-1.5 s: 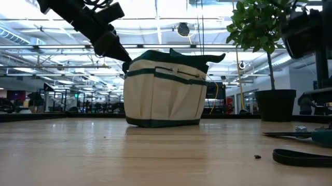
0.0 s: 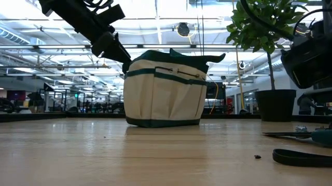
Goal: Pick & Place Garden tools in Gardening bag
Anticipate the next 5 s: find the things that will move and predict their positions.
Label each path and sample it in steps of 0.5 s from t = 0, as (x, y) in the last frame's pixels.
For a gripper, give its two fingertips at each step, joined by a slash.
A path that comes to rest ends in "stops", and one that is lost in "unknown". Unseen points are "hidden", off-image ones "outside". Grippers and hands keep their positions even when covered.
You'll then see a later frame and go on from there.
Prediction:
green-handled pruning shears: (326, 137) (294, 124) (262, 111) (255, 128) (253, 132) (256, 132) (253, 133) (254, 106) (211, 43) (196, 0) (185, 3)
robot's right gripper: outside outside (279, 115)/(278, 118) (246, 111)/(245, 111) (267, 114)/(257, 119) (271, 138)/(262, 137) (265, 166)/(262, 163) (243, 111)/(242, 111) (213, 47)/(212, 46) outside (175, 8)/(175, 8)

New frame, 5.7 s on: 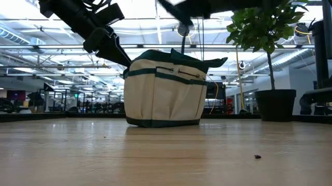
green-handled pruning shears: (169, 7) (184, 44) (180, 53) hidden hidden hidden hidden hidden hidden hidden hidden
robot's left gripper: (132, 62)/(131, 65) (132, 62)/(131, 65) (132, 61)/(131, 64) (133, 60)/(132, 63) (133, 60)/(132, 63) (133, 60)/(132, 63) (134, 60)/(132, 63) (136, 56)/(135, 60) (147, 35)/(147, 35) (164, 41)/(165, 38) (168, 66)/(171, 67)
robot's right gripper: (167, 9)/(167, 9) (182, 50)/(181, 49) (181, 52)/(180, 50) (171, 64)/(170, 61) (182, 66)/(181, 64) (179, 68)/(177, 65) (176, 62)/(172, 56) (174, 63)/(170, 58) (179, 78)/(176, 74) (176, 71)/(172, 66) (179, 74)/(175, 69)

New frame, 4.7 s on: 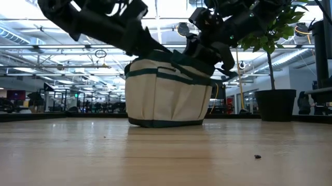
robot's left gripper: (170, 55)/(172, 54) (168, 60)/(170, 61) (165, 50)/(169, 50) (165, 51)/(168, 51) (163, 51)/(167, 53) (146, 41)/(150, 40) (130, 54)/(132, 55) (116, 40)/(117, 39) (89, 33)/(88, 28) (76, 30)/(70, 22) (75, 25)/(68, 17)
robot's right gripper: (177, 73)/(174, 69) (179, 64)/(175, 59) (179, 52)/(177, 50) (190, 72)/(188, 69) (186, 50)/(186, 49) (188, 54)/(188, 54) (200, 44)/(197, 45) (208, 25)/(207, 26) (231, 41)/(231, 41) (240, 54)/(240, 54) (243, 66)/(243, 66)

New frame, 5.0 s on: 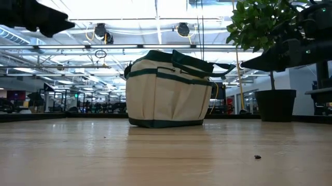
robot's left gripper: (75, 25)/(68, 17) (85, 41)/(77, 36) (85, 45)/(78, 40) stops

